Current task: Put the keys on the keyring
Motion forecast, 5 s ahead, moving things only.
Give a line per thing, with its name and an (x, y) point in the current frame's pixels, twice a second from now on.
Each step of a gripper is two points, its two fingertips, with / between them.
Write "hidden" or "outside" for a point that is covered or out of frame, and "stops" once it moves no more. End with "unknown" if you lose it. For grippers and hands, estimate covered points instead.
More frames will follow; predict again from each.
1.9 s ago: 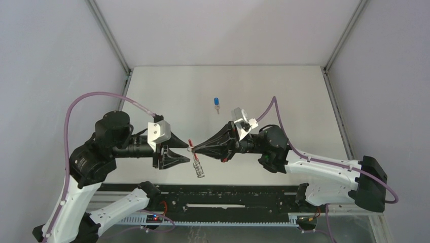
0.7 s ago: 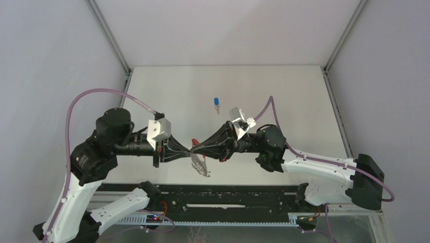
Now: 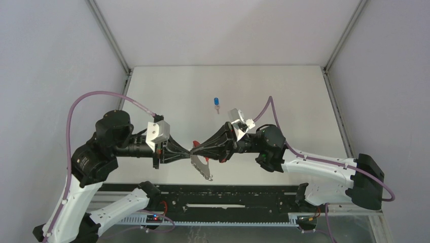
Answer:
red and metal keyring holder: (201, 162) (194, 158) (190, 159) (189, 157) (189, 158) (189, 160) (190, 162) (193, 165) (194, 168) (194, 166) (196, 156)
robot's left gripper: (192, 155)/(192, 155) (191, 151)/(191, 151) (187, 150)/(187, 150) (186, 149)/(186, 149) (185, 150)/(185, 150) (184, 150)/(184, 150) (187, 153)/(187, 156) (190, 157)/(190, 158) (191, 156)/(191, 160) (192, 159)/(192, 159) (192, 151)/(192, 151)
robot's right gripper: (190, 151)/(190, 151) (191, 155)/(190, 149) (197, 152)/(197, 139) (191, 157)/(191, 143) (185, 159)/(185, 148) (184, 154)/(185, 152) (186, 155)/(186, 155) (192, 155)/(192, 155) (193, 156)/(193, 156) (192, 157)/(192, 157) (196, 156)/(196, 146)

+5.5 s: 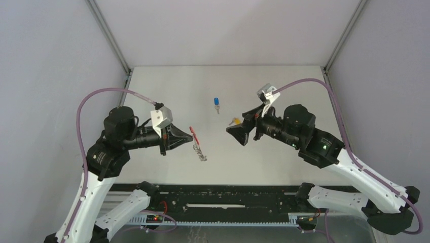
red and metal keyring holder: (198, 144) (195, 136) (188, 138) (189, 140) (188, 141) (185, 142) (184, 142) (187, 148) (190, 156) (189, 155) (186, 151)
key with blue tag: (217, 105) (217, 105) (217, 105) (217, 105) (217, 105) (216, 106) (217, 121) (221, 144) (223, 153) stops
robot's left gripper: (193, 138)/(193, 138) (190, 130)/(190, 130) (185, 135)/(185, 135) (185, 135)/(185, 135) (185, 136)/(185, 136) (184, 137)/(184, 137) (183, 138)/(183, 138) (183, 140)/(183, 140) (183, 141)/(183, 141) (183, 143)/(183, 143) (182, 145)/(182, 145)
robot's right gripper: (227, 129)/(242, 115) (226, 112)/(242, 113) (206, 99)/(219, 101) (211, 102)/(221, 105) (214, 104)/(222, 106) (216, 106)/(219, 107) (221, 120)/(221, 120) (227, 151)/(227, 151) (233, 146)/(237, 145) (219, 149)/(226, 149) (220, 148)/(226, 148)

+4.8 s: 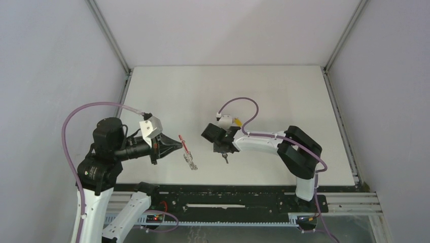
robot's right gripper: (219, 148)/(226, 147) (222, 149)/(227, 149) (223, 150)/(226, 150) (225, 149)/(225, 149) (222, 147)/(222, 147) (224, 143)/(234, 141) (219, 153)/(225, 151) (222, 153)/(228, 150) (223, 153)/(226, 151) (225, 151)/(225, 151) (222, 148)/(222, 148)

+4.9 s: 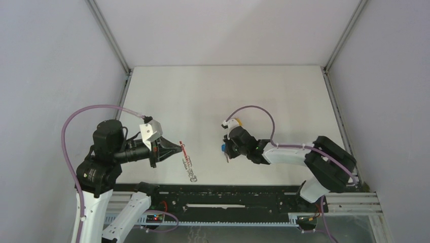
red and metal keyring holder: (187, 162) (186, 154) (187, 153) (189, 155) (187, 159) (184, 154) (182, 149) (185, 150) (190, 156) (188, 156) (187, 154)
key with blue tag: (225, 152) (217, 160) (202, 162) (193, 155) (190, 156) (187, 157) (186, 156) (186, 150) (184, 147) (191, 146) (200, 146)
robot's right gripper: (225, 150)/(225, 150) (218, 156)/(218, 156) (200, 159)/(200, 159) (191, 148)/(191, 148) (189, 152)/(189, 152) (187, 154)/(187, 154) (186, 151)/(186, 151) (185, 143)/(185, 143) (183, 141)/(183, 141) (199, 138)/(199, 138) (202, 141)/(202, 141)

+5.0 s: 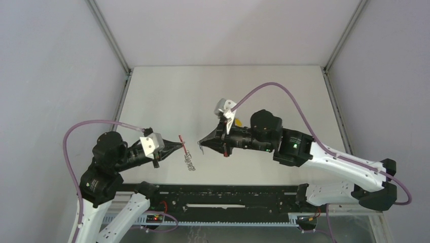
key with blue tag: (201, 146) (187, 154) (185, 152) (186, 153) (186, 152) (185, 151) (185, 150) (185, 149) (184, 148) (184, 147) (189, 143)
robot's right gripper: (200, 143)/(200, 143) (187, 148)/(187, 148) (183, 146)/(183, 146) (182, 147)/(182, 147) (180, 145)/(180, 145) (180, 145)/(180, 145) (181, 142)/(181, 142) (182, 141)/(182, 141) (183, 140)/(183, 140) (184, 138)/(184, 138) (191, 137)/(191, 137)

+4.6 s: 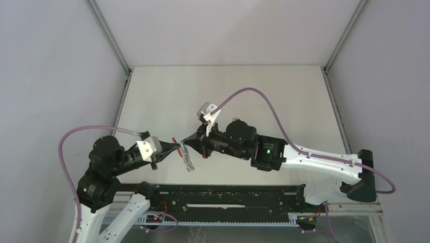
red and metal keyring holder: (184, 154) (187, 153) (186, 152) (186, 153) (185, 152) (183, 158) (183, 171) (184, 173) (188, 158) (191, 151) (191, 151)
key with blue tag: (184, 147) (191, 144) (195, 147) (189, 148) (187, 148) (198, 142) (206, 142) (207, 142) (201, 148) (194, 150) (190, 150)
robot's left gripper: (180, 145)/(180, 145) (181, 145)/(181, 145) (181, 144)/(181, 144) (182, 142)/(182, 142) (181, 141)/(181, 141) (178, 154)/(178, 154) (181, 168)/(181, 168) (181, 169)/(181, 169) (183, 149)/(183, 149) (184, 141)/(184, 141) (183, 141)/(183, 141)
robot's right gripper: (185, 139)/(185, 139) (190, 138)/(190, 138) (194, 140)/(194, 140) (189, 143)/(189, 143) (184, 142)/(184, 142) (203, 137)/(203, 137) (213, 132)/(213, 132) (209, 136)/(209, 136) (203, 141)/(203, 141) (194, 144)/(194, 144) (187, 145)/(187, 145)

